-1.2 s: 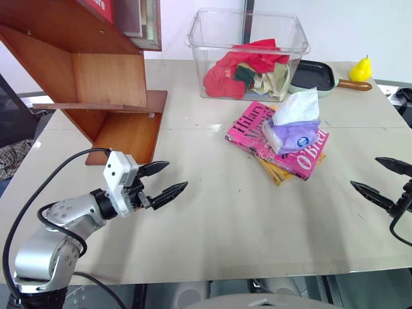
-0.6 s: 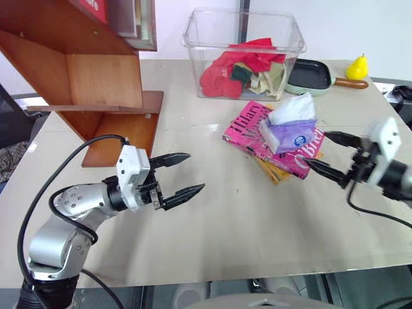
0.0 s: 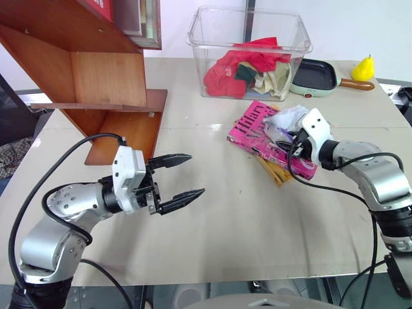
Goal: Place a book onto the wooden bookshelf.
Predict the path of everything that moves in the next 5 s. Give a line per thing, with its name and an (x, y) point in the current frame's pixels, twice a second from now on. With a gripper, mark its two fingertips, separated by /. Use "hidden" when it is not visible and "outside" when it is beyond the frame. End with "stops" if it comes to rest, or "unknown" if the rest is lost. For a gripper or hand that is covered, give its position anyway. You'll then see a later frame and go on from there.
purple tissue pack: (290, 129) (342, 155) (377, 177) (375, 179) (373, 181) (373, 182) (373, 182) (375, 183) (380, 185) (382, 187) (387, 191)
pink book: (278, 140) (276, 139) (275, 138) (274, 138) (273, 137) (271, 138) (268, 140) (270, 141) (273, 142) (276, 143) (280, 144)
left gripper: (192, 156)/(205, 189) (231, 164)/(239, 206) (247, 166)/(254, 212) (222, 163)/(235, 202) (196, 160)/(216, 192) (188, 167)/(208, 198) (185, 171)/(205, 201) (186, 167)/(204, 189) (197, 162)/(211, 172) (235, 160)/(245, 147) (251, 153)/(256, 139)
right gripper: (285, 131)/(275, 142) (340, 155)/(329, 164) (367, 163)/(357, 170) (340, 141)/(333, 147) (313, 120)/(310, 124) (302, 117)/(300, 120) (295, 120)/(293, 123) (336, 143)/(323, 163) (373, 172)/(348, 207) (368, 180)/(338, 215) (372, 183)/(341, 218)

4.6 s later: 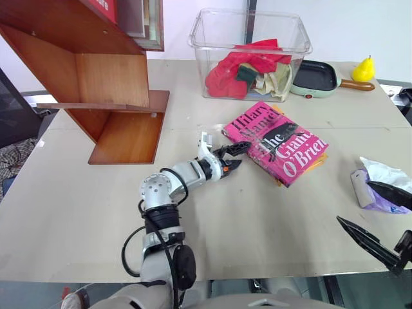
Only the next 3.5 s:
purple tissue pack: (382, 187) (388, 192) (387, 190) (386, 189) (384, 187) (380, 185) stops
pink book: (276, 143) (281, 144) (264, 120) (249, 93) (210, 73) (139, 85) (110, 93) (116, 100)
left gripper: (243, 160)/(251, 143) (253, 151)/(257, 138) (237, 128)/(241, 118) (218, 101)/(223, 98) (169, 76)/(174, 85) (105, 78)/(105, 89) (82, 85)/(82, 98) (72, 70)/(93, 119)
right gripper: (366, 182)/(336, 216) (374, 183)/(342, 218) (359, 171)/(330, 206) (342, 157)/(318, 192) (321, 138)/(303, 171) (308, 125)/(294, 159) (315, 110)/(299, 148) (324, 102)/(307, 140)

